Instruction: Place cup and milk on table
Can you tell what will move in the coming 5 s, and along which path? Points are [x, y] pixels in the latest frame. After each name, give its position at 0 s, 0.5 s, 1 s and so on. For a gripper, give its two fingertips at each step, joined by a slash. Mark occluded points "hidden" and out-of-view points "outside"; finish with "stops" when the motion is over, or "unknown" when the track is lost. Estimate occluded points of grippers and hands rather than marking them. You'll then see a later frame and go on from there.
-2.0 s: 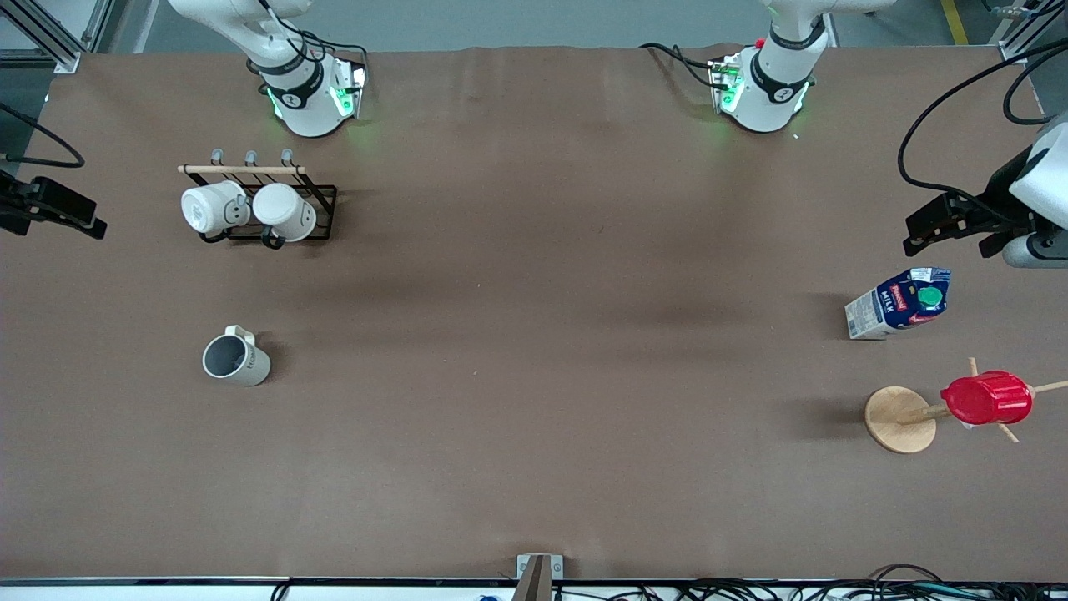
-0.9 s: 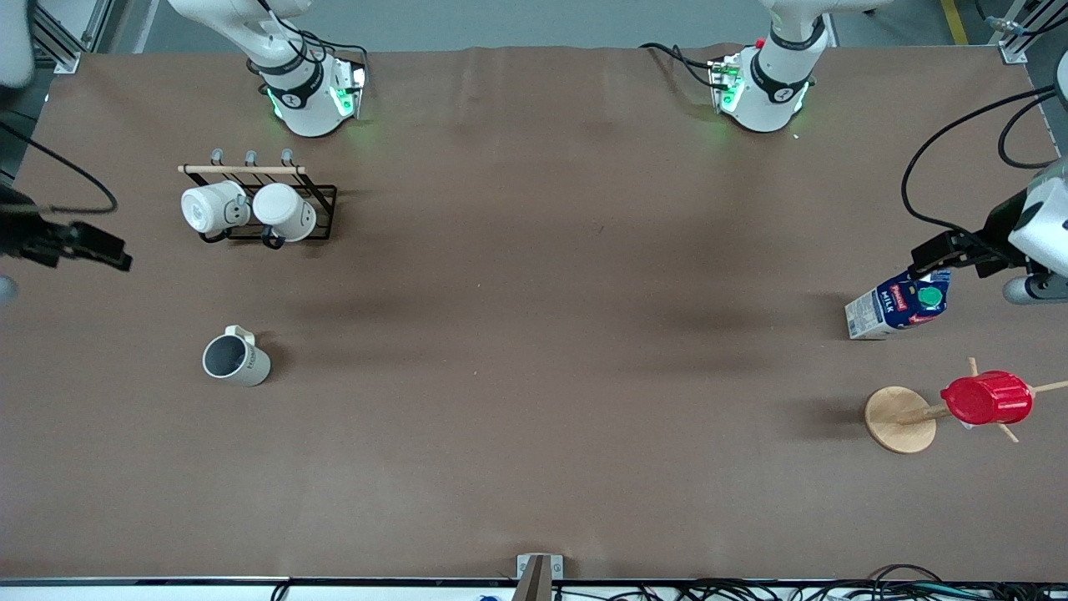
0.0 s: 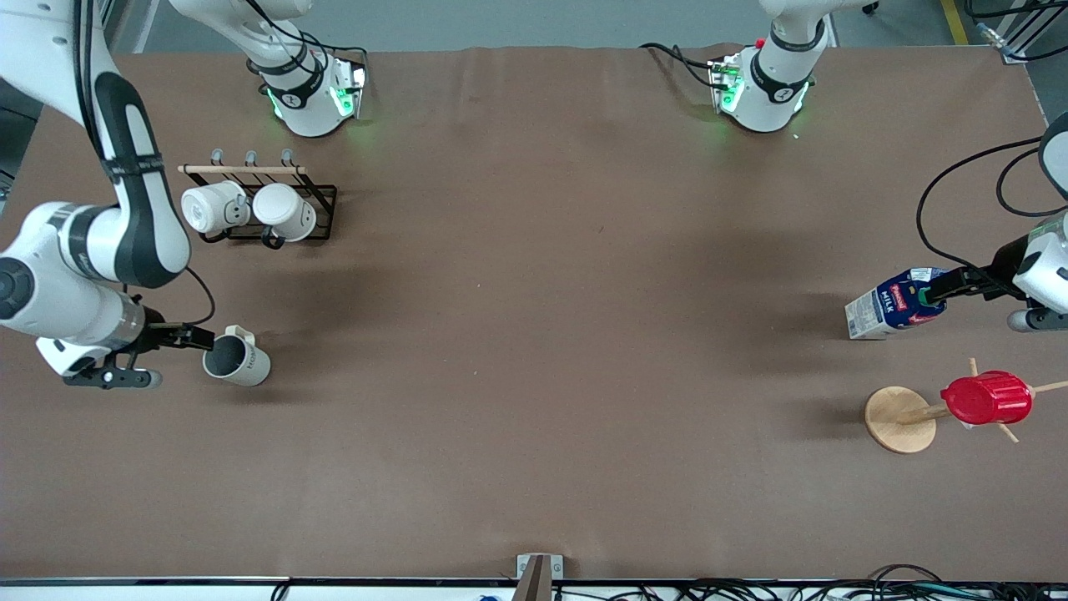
gray-white mug: [235, 357] [235, 357] [237, 357] [241, 356] [306, 325] [469, 287] [505, 286] [540, 284] [553, 284] stops
blue and white milk carton: [898, 304] [898, 304] [898, 304] [898, 304] [901, 309] [915, 322] [827, 325] [739, 328] [678, 327] [636, 323] [607, 321]
robot's left gripper: [931, 299]/[984, 295] [916, 299]/[966, 295] [904, 304]/[951, 300] [902, 308]/[940, 304] [918, 311]/[937, 309] [936, 321]/[958, 320] [909, 316]/[932, 316] [768, 322]/[790, 324] [656, 314]/[676, 315] [612, 308]/[632, 309] [607, 311]/[627, 311]
robot's right gripper: [158, 344]/[207, 345] [185, 353]/[230, 355] [205, 358]/[226, 359] [215, 357]/[216, 357] [274, 331]/[276, 331] [447, 286]/[450, 286] [526, 280]/[528, 281] [532, 280]/[534, 281] [527, 279]/[543, 282] [477, 276]/[524, 288] [291, 270]/[351, 276]

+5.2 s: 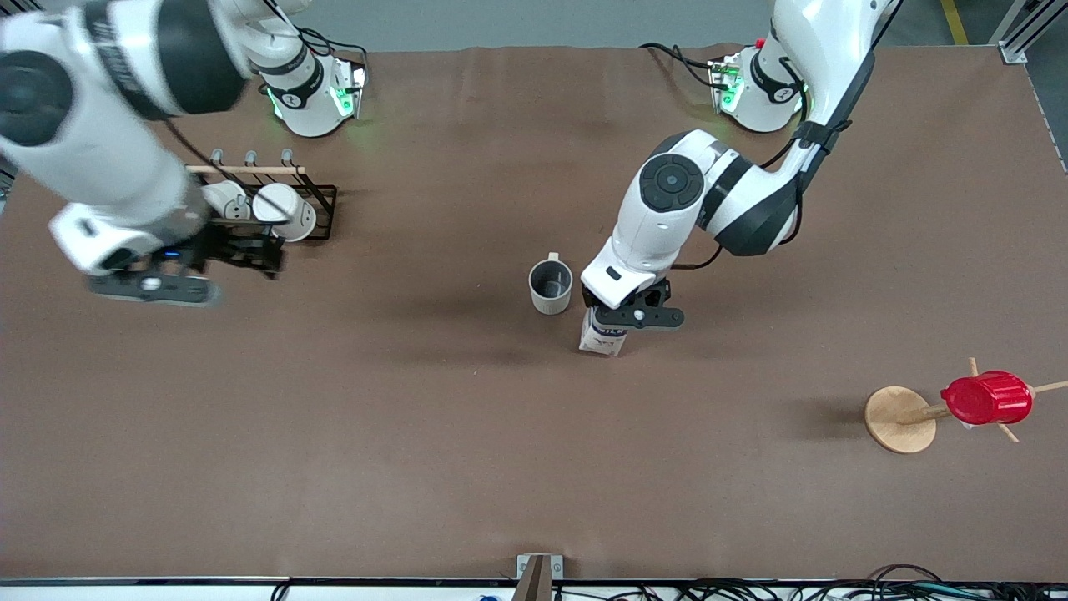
blue and white milk carton: [606, 322] [597, 308] [600, 297] [602, 289] [602, 286] stops
robot's left gripper: [605, 311]/[625, 312] [589, 298]/[608, 298] [596, 293]/[615, 293] [596, 288]/[615, 287] [597, 286]/[616, 285] [593, 281]/[614, 280] [598, 289]/[650, 284] [667, 308]/[723, 298] [746, 301]/[806, 297] [798, 281]/[863, 278] [839, 238]/[908, 237]
robot's right gripper: [204, 267]/[270, 273] [41, 260]/[115, 259] [23, 246]/[98, 246] [25, 245]/[100, 245] [25, 244]/[100, 244] [26, 244]/[100, 244] stops

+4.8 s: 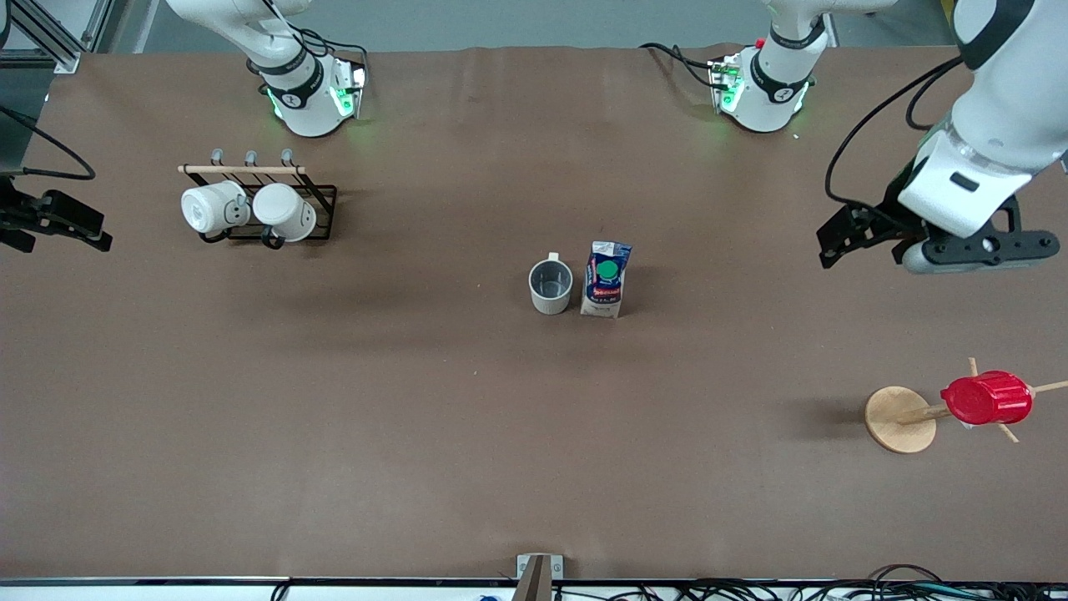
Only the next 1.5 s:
robot's left gripper: [826, 262]/[893, 257] [876, 232]/[944, 235] [875, 233]/[943, 237] [861, 234]/[931, 237]

